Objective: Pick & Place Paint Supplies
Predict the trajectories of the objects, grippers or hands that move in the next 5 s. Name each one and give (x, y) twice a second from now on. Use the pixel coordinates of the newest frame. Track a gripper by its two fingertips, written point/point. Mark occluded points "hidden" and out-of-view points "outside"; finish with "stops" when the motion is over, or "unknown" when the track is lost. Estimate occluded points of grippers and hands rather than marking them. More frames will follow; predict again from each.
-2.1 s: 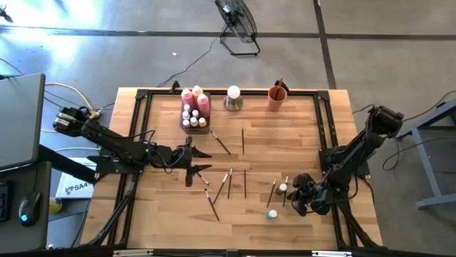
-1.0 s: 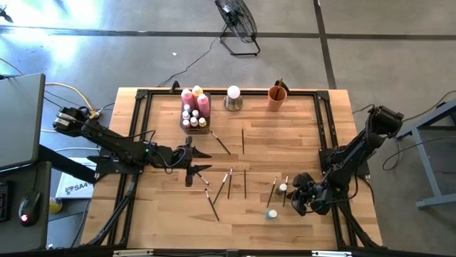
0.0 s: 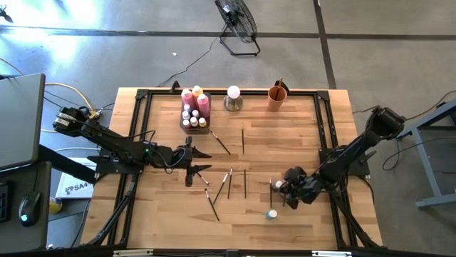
small green paint bottle: (277, 186) (275, 186) (273, 185) (271, 182) (269, 178) (267, 175) (266, 173) (264, 168) (260, 162) (257, 154) (256, 153)
dark-handled paintbrush: (271, 193) (269, 193) (267, 194) (263, 199) (263, 200) (266, 197) (268, 194) (270, 191) (274, 188) stops
robot's right gripper: (280, 191)/(280, 191) (277, 189)/(277, 189) (272, 193)/(272, 193) (270, 189)/(270, 189) (268, 184)/(268, 184) (266, 181)/(266, 181) (266, 180)/(266, 180) (263, 174)/(263, 174) (261, 167)/(261, 167) (258, 161)/(258, 161) (261, 166)/(261, 166)

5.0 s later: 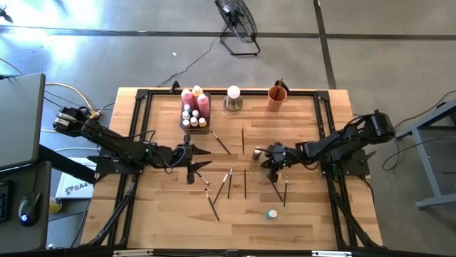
robot's left gripper: (212, 153)/(213, 161) (212, 153)/(213, 161) (212, 153)/(213, 161) (213, 152)/(214, 160) (229, 155)/(230, 163) (247, 153)/(247, 161) (256, 149)/(257, 160) (256, 143)/(258, 153) stops
robot's right gripper: (261, 166)/(261, 166) (272, 163)/(272, 163) (275, 156)/(275, 156) (282, 157)/(282, 157) stops

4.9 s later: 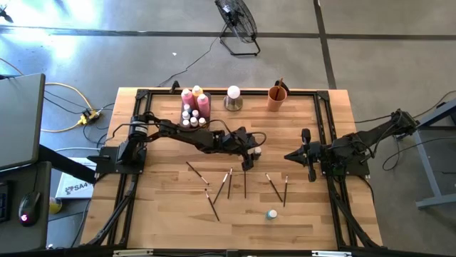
small green paint bottle: (256, 153) (256, 153) (257, 153) (259, 151) (253, 146) (218, 125) (198, 114) (187, 111) (188, 106) (191, 106) (193, 107)
robot's left gripper: (258, 144)/(261, 155) (259, 145)/(261, 154) (260, 146)/(261, 152) (259, 146)/(261, 152) (262, 139)/(263, 145) (221, 113)/(224, 118) (191, 110)/(195, 114) (187, 102)/(192, 105) (189, 96)/(194, 99) (191, 98)/(195, 100) (192, 101)/(196, 103)

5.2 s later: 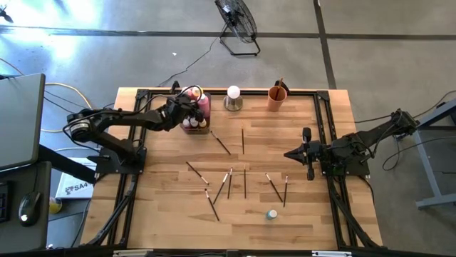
robot's left gripper: (192, 102)/(197, 103) (192, 102)/(197, 104) (192, 95)/(198, 98) (193, 98)/(197, 101) (200, 106)/(200, 106) (206, 113)/(206, 113) (209, 105)/(209, 105) (212, 89)/(212, 89) (215, 89)/(215, 89) (212, 86)/(212, 86) (214, 84)/(216, 87)

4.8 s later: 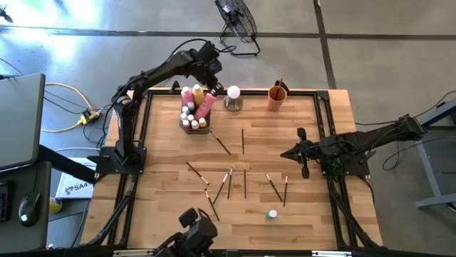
robot's left gripper: (215, 85)/(216, 86) (213, 85)/(217, 90) (213, 88)/(217, 93) (213, 92)/(217, 97) (214, 91)/(218, 96) (214, 92)/(218, 96) (215, 92)/(218, 96) (216, 87)/(219, 90) (211, 90)/(213, 94) (206, 92)/(209, 96) (198, 96)/(202, 99)

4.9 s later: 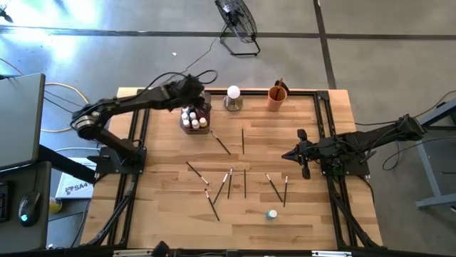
robot's left gripper: (199, 96)/(203, 99) (196, 97)/(199, 100) (194, 97)/(199, 101) (198, 88)/(204, 94) (212, 96)/(216, 103) (233, 141)/(233, 148) (259, 176)/(257, 183) (268, 195)/(264, 202) (272, 204)/(264, 217) (275, 203)/(268, 217) (275, 205)/(269, 220)

